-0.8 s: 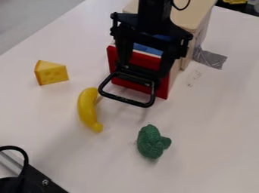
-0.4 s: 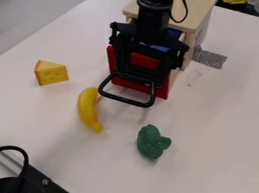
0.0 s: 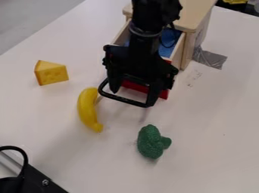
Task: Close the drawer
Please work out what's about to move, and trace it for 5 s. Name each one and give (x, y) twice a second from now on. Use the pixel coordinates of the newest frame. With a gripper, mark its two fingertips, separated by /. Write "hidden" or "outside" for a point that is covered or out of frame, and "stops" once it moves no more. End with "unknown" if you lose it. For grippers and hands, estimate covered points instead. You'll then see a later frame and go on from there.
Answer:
red-fronted wooden drawer: (144, 63) (144, 63) (144, 63) (145, 61) (146, 58) (149, 51) (152, 45) (154, 43) stops
black robot gripper: (114, 93)/(150, 106) (111, 87)/(147, 99) (108, 80)/(144, 92) (110, 74)/(146, 85) (117, 69)/(151, 79) (122, 60)/(156, 70) (126, 52)/(159, 62) (125, 51)/(157, 60) (121, 53)/(151, 62) (117, 55)/(146, 63) (115, 49)/(149, 58)

